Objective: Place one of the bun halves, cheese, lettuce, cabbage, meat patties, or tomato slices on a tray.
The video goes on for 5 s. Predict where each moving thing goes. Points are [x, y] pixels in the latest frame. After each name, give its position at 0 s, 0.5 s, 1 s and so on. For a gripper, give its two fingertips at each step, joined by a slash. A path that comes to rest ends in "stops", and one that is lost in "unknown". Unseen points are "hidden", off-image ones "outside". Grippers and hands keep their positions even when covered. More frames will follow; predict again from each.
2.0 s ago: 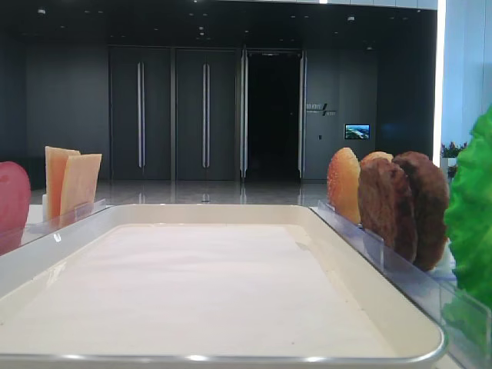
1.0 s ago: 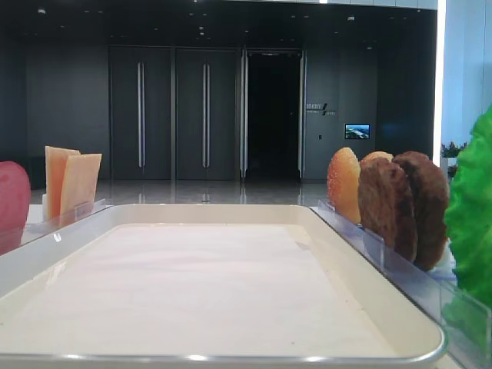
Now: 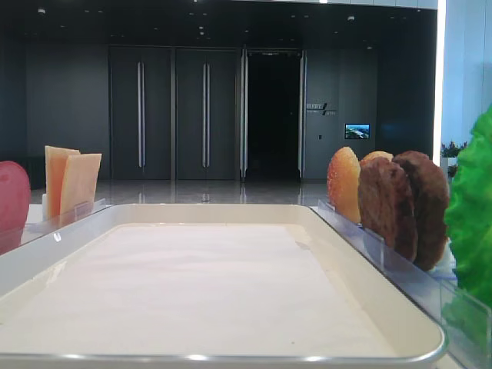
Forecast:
toasted flat bun half: hidden hidden hidden hidden hidden hidden hidden hidden hidden [94, 27] [230, 76]
black robot gripper: outside outside outside outside outside [6, 130]/[0, 133] outside outside outside outside [208, 44]/[177, 74]

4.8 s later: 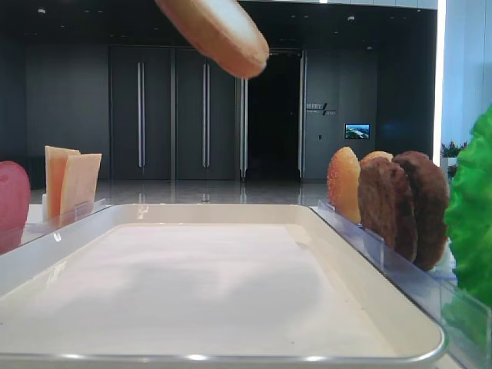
toasted flat bun half: [208, 18] [235, 139] [231, 219] [218, 258] [208, 285] [211, 294] stops
black robot gripper: outside [210, 99]/[180, 128] [207, 188]/[179, 213] [189, 227]/[150, 256] [146, 200]/[84, 237] [57, 88]/[9, 115] outside outside outside outside outside

